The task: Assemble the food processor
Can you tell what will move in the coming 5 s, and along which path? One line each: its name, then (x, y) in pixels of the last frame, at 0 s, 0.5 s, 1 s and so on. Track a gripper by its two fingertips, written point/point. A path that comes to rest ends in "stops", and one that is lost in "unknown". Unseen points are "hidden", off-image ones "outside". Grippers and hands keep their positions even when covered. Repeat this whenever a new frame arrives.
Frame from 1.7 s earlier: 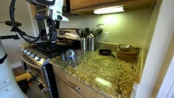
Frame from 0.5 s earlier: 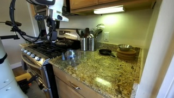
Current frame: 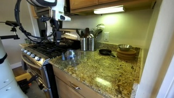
blue-grey food processor blade: (63, 57) (63, 57) (63, 57) (63, 57) (63, 57) (63, 57) (63, 57) (63, 57) (64, 57) (65, 55) (67, 50)
gripper: (58, 45)/(56, 41) (64, 45)/(60, 42) (64, 46)/(59, 44) (64, 46)/(59, 44) (64, 49)/(59, 46) (63, 52)/(59, 49) (65, 54)/(61, 51) (65, 56)/(62, 54) (65, 56)/(63, 55) (64, 54)/(63, 53) (61, 47)/(59, 46)

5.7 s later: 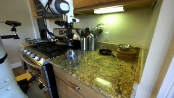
blue-grey food processor blade: (70, 44) (71, 47) (73, 51) (75, 55) (75, 57) (75, 58) stops
gripper: (71, 42)/(69, 41) (74, 45)/(73, 44) (74, 50)/(74, 49) (75, 55)/(74, 53) (75, 57)/(75, 55) (75, 58)/(74, 57) (75, 58)/(73, 56) (73, 49)/(70, 46) (71, 42)/(68, 40) (71, 42)/(68, 41) (73, 47)/(69, 45)

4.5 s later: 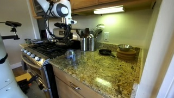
silver domed food processor lid: (71, 53) (71, 53) (71, 53) (71, 53) (70, 53) (70, 52) (70, 49) (72, 47) (73, 44) (73, 46) (72, 48)
gripper: (71, 42)/(68, 40) (73, 47)/(69, 45) (73, 50)/(69, 48) (73, 50)/(69, 49) (72, 50)/(69, 49) (72, 50)/(69, 48) (71, 44)/(68, 43) (71, 38)/(68, 37) (75, 38)/(72, 37) (75, 42)/(72, 41) (74, 45)/(71, 44)

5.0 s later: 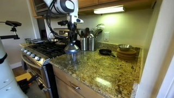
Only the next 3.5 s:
gripper: (74, 45)/(71, 44) (75, 46)/(72, 45) (75, 46)/(72, 44) (75, 46)/(72, 44) (75, 46)/(73, 44) (76, 47)/(73, 46) (76, 45)/(72, 43) (73, 41)/(69, 38)

